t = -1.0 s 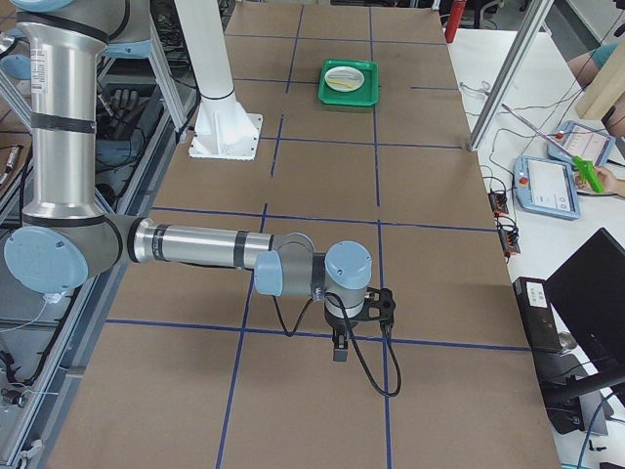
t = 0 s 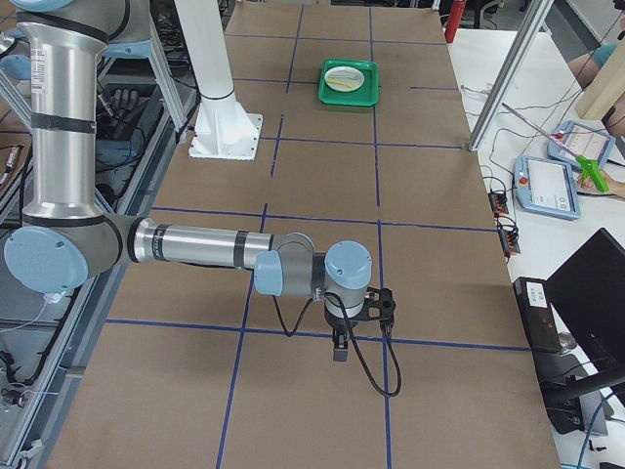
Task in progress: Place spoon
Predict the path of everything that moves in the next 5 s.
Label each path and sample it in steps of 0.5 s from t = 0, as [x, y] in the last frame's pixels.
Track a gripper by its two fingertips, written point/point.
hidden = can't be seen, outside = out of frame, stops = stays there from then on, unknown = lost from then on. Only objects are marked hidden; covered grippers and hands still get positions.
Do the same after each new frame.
right gripper: outside outside outside [349, 65]/[350, 62] [346, 72]/[347, 69] [343, 80]/[344, 75] [340, 85]/[343, 81] [340, 87]/[343, 82] [341, 85]/[342, 83] [342, 81]/[343, 80] [342, 87]/[343, 85]

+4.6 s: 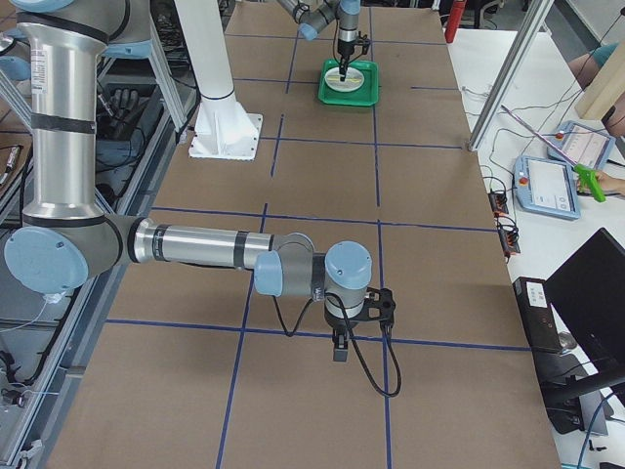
yellow plastic spoon: [345, 79] [344, 86] [344, 92] [344, 97] stops
right gripper: [342, 81]/[343, 79] [342, 87]/[343, 85] [342, 94]/[343, 92] [345, 97]/[346, 93] [358, 74]/[359, 69] [373, 29]/[374, 25] outside outside outside outside outside

